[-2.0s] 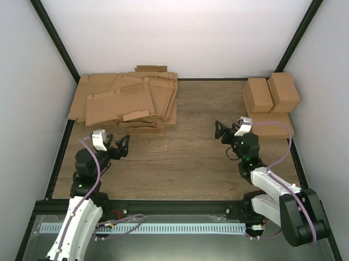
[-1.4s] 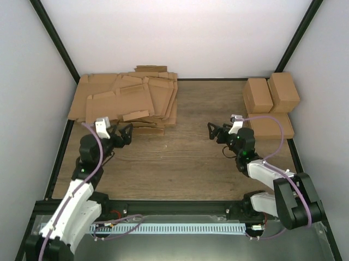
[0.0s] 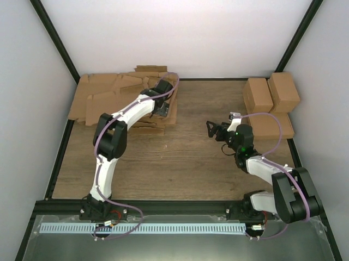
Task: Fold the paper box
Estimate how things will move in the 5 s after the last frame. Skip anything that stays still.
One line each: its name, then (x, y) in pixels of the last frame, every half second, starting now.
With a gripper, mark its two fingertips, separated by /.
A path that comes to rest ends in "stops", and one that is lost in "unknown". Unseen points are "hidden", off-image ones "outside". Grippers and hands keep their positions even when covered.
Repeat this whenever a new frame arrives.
brown cardboard box blank: (120, 105) (119, 105) (118, 105) (118, 103) (125, 105) (138, 119) (148, 140) stops
robot's left gripper: (142, 105)/(159, 110) (141, 104)/(152, 109) (147, 105)/(153, 109) (147, 104)/(147, 104) (145, 94)/(145, 94) (170, 125)/(171, 125) (182, 131)/(196, 135) (131, 126)/(149, 122) (125, 126)/(141, 121) (132, 127)/(147, 125) (137, 129)/(151, 127)
robot's right gripper: (207, 122)/(222, 123) (207, 122)/(222, 123) (207, 122)/(222, 123) (207, 122)/(222, 123) (207, 122)/(222, 123) (208, 121)/(224, 123) (210, 121)/(226, 125) (205, 123)/(220, 126) (210, 118)/(225, 123) (201, 134)/(214, 138) (180, 148)/(191, 151)

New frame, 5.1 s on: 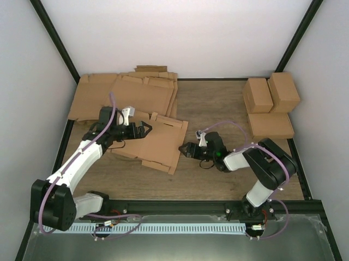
brown cardboard box blank: (148, 140) (149, 136) (150, 132) (159, 128) (173, 125) (173, 123) (173, 125) (175, 131) (172, 146) (168, 159) (171, 169)
robot's left gripper: (137, 129)/(151, 127) (137, 130)/(152, 129) (136, 129)/(151, 128) (127, 106)/(145, 108) (134, 108)/(151, 109) (142, 107)/(156, 106) (138, 96)/(154, 98) (161, 104)/(167, 105) (159, 132)/(165, 133) (139, 134)/(155, 134) (129, 114)/(147, 113)
robot's right gripper: (179, 148)/(188, 150) (178, 148)/(182, 149) (179, 143)/(179, 143) (185, 119)/(185, 119) (205, 122)/(205, 122) (202, 120)/(202, 120) (201, 120)/(201, 120) (202, 121)/(202, 121) (198, 126)/(198, 126) (179, 128)/(179, 128) (173, 138)/(173, 137)

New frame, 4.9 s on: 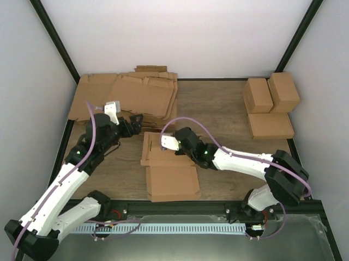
brown cardboard box blank: (170, 166) (174, 177) (176, 178) (177, 179) (178, 179) (179, 180) (181, 182) stops
robot's left gripper: (124, 118)/(143, 116) (144, 123)/(161, 126) (147, 129)/(161, 133) (153, 140)/(164, 147) (157, 147)/(165, 155) (160, 150)/(165, 155) (162, 151)/(167, 157) (164, 152)/(167, 156) (164, 151)/(167, 155) (158, 137)/(168, 145) (152, 132)/(168, 135)
robot's right gripper: (174, 135)/(174, 134) (169, 148)/(169, 147) (169, 149)/(169, 149) (172, 150)/(172, 150) (172, 151)/(172, 151) (172, 152)/(172, 152) (172, 152)/(172, 152) (172, 154)/(173, 149) (174, 159)/(187, 138) (180, 171)/(195, 167) (182, 179)/(190, 178)

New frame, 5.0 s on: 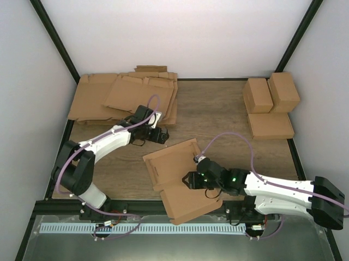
brown cardboard box blank: (182, 182) (182, 182) (181, 180) (181, 179) (181, 177) (179, 166) (177, 158) (177, 158) (178, 159) (179, 160) (180, 161)
robot's left gripper: (153, 133)/(168, 136) (160, 140)/(172, 145) (168, 145)/(175, 149) (171, 149)/(175, 152) (167, 147)/(168, 147) (168, 136)/(168, 136) (162, 131)/(163, 131) (162, 130)/(162, 130) (163, 133)/(163, 134) (165, 135)/(165, 135) (167, 137)/(167, 137)
robot's right gripper: (183, 179)/(190, 179) (190, 185)/(190, 185) (191, 186)/(191, 186) (190, 185)/(190, 185) (189, 179)/(189, 179) (183, 169)/(183, 169) (186, 156)/(189, 155) (188, 148)/(196, 146) (185, 139)/(196, 136) (190, 133)/(199, 132) (190, 131)/(199, 130)

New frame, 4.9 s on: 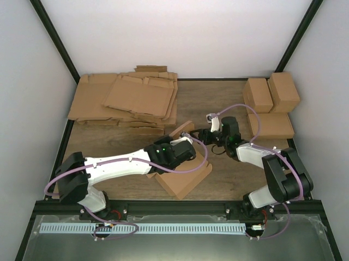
robot's right gripper: (191, 132)/(199, 131) (190, 126)/(198, 126) (191, 127)/(199, 125) (195, 126)/(203, 124) (192, 118)/(201, 117) (189, 132)/(197, 130) (190, 134)/(196, 132) (190, 139)/(195, 137) (191, 142)/(193, 141) (193, 142)/(193, 142) (191, 138)/(191, 138)

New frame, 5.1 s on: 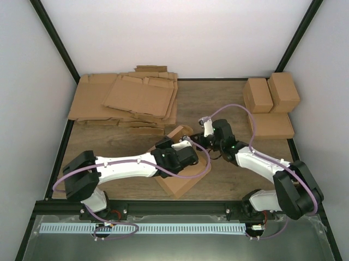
brown cardboard box blank: (178, 163) (179, 161) (178, 166) (179, 169) stops
robot's left gripper: (166, 137)/(166, 138) (164, 136)/(164, 137) (167, 143)/(167, 143) (170, 145)/(170, 145) (171, 145)/(171, 145) (170, 145)/(170, 145) stops
robot's right gripper: (190, 137)/(190, 137) (187, 135)/(187, 135) (186, 145)/(187, 145) (188, 150)/(196, 147) (201, 139)/(208, 138) (190, 143)/(195, 140) (188, 146)/(194, 142) (185, 148)/(191, 143) (186, 145)/(191, 141) (186, 144)/(190, 141) (192, 153)/(200, 147)

